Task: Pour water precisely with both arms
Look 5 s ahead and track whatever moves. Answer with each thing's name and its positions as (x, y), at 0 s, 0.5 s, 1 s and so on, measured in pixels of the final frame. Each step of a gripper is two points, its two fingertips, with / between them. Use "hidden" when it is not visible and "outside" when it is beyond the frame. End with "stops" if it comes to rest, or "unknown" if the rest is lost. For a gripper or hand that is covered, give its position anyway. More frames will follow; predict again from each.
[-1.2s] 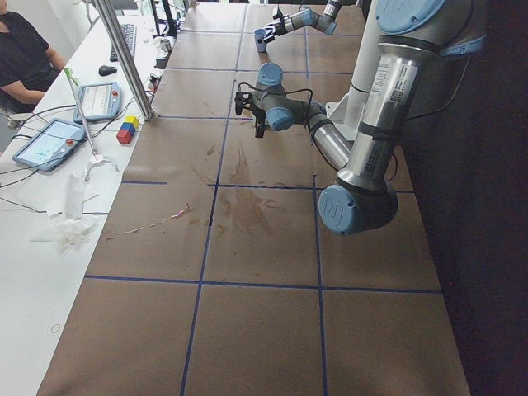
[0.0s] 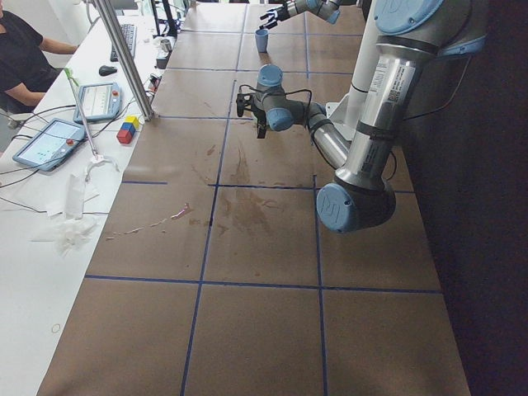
light green bowl: hidden (263, 116) (263, 116) (263, 116) (263, 117) (261, 120) (260, 129) (260, 161) (261, 193) (260, 215) (259, 225)
robot's left gripper: (261, 137)/(261, 119) (263, 128)/(261, 111) (267, 126)/(264, 111) (270, 127)/(266, 114) (268, 125)/(267, 120) (264, 125)/(264, 125) (260, 140)/(260, 140) (257, 172)/(257, 171) (257, 205)/(257, 205) (256, 227)/(256, 227) (255, 241)/(255, 238)
robot's right gripper: (260, 27)/(260, 18) (254, 16)/(254, 7) outside outside outside outside outside outside stops

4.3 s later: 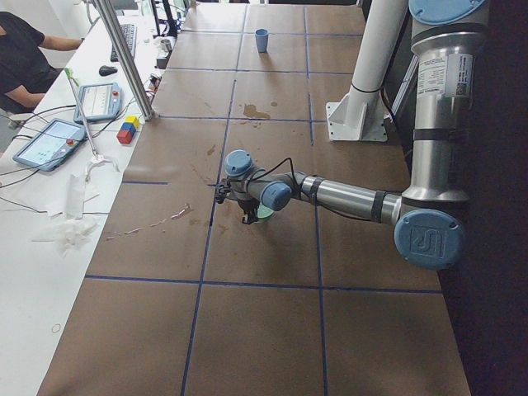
light green bowl: (261, 210) (260, 220) (259, 230) hidden hidden hidden hidden (258, 233) stops
robot's left gripper: (256, 219)/(256, 219) (256, 234)/(256, 234) (248, 247)/(249, 239) (234, 250)/(237, 224) (248, 256)/(251, 228) (256, 273)/(259, 243) (270, 280)/(270, 250) (282, 277)/(281, 247) (280, 268)/(279, 239) stops

